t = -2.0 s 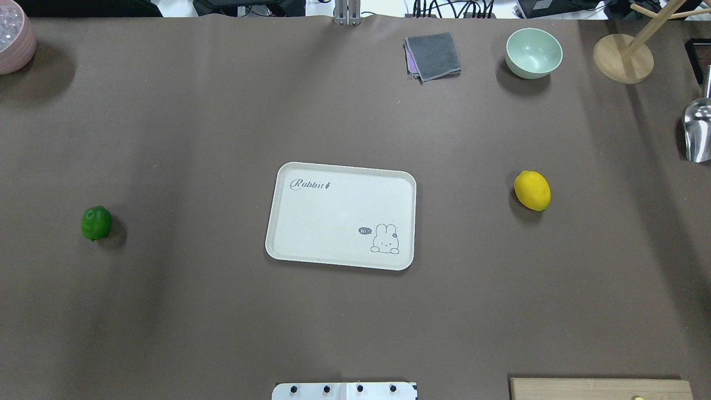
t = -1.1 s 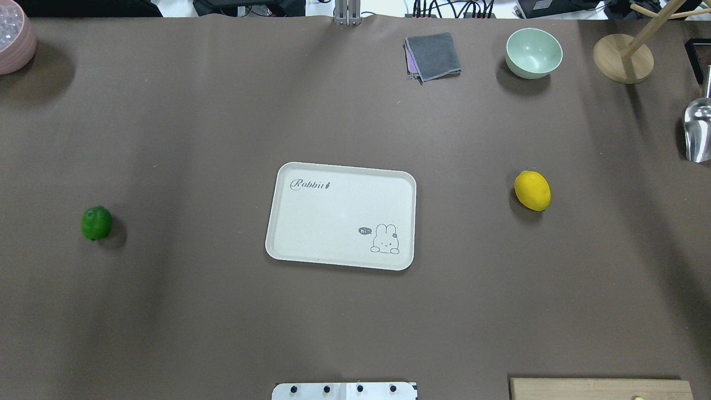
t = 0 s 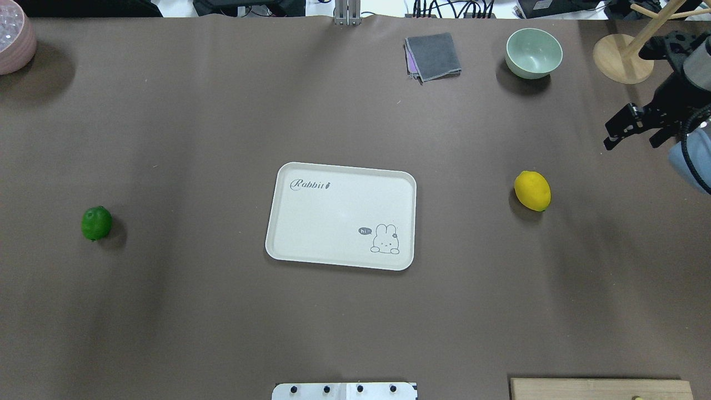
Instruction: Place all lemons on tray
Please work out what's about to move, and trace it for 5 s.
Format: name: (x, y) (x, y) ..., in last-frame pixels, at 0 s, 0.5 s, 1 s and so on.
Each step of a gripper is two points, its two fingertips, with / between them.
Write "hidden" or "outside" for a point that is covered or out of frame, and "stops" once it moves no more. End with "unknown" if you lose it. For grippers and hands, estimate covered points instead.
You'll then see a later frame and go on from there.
yellow lemon: (532, 190) (532, 190) (532, 190) (532, 190) (533, 191) (532, 191) (525, 187) (517, 183) (470, 173) (420, 171) (405, 184)
green lemon: (97, 223) (97, 223) (97, 223) (97, 223) (97, 223) (97, 223) (96, 223) (96, 223) (94, 225) (99, 211) (144, 175)
robot's left gripper: outside outside outside outside/(14, 174) (40, 196)/(79, 200) (69, 206)/(106, 210) (68, 212)/(105, 216) (76, 217)/(113, 221) (88, 228)/(112, 229) (99, 209)/(119, 207) (163, 169)/(184, 167)
robot's right gripper: (609, 148)/(652, 146) (560, 151)/(599, 146) (524, 174)/(560, 166) (518, 187)/(553, 177) (517, 190)/(551, 180) (516, 192)/(549, 182) (517, 195)/(546, 186) (506, 190)/(530, 182) (442, 172)/(464, 161) (404, 182)/(421, 166) (390, 199)/(404, 181)

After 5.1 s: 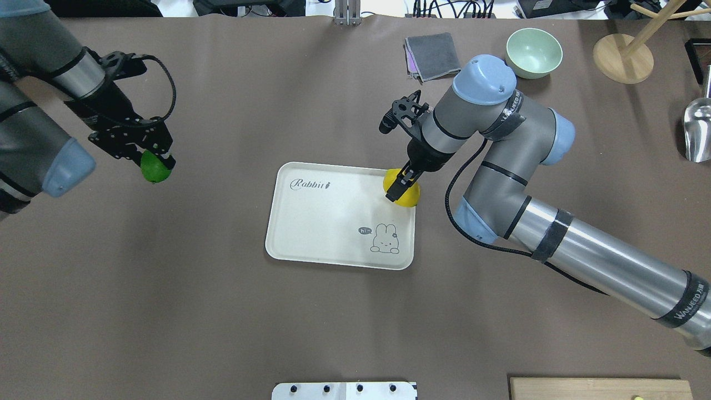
yellow lemon: (402, 188) (397, 189) (391, 190) stops
green lemon: (156, 166) (210, 176) (264, 186) (303, 195) (311, 199) stops
robot's left gripper: (179, 170)/(200, 168) (240, 181)/(261, 179) (289, 193)/(310, 192) (292, 198)/(320, 197) (285, 196)/(324, 194) (241, 146)/(281, 141) (113, 78)/(158, 84) outside/(26, 86) outside outside outside
robot's right gripper: (388, 200)/(402, 182) (398, 181)/(417, 158) (451, 152)/(473, 134) (520, 173)/(540, 154) (592, 194)/(612, 172) (668, 190)/(702, 178) outside outside outside stops

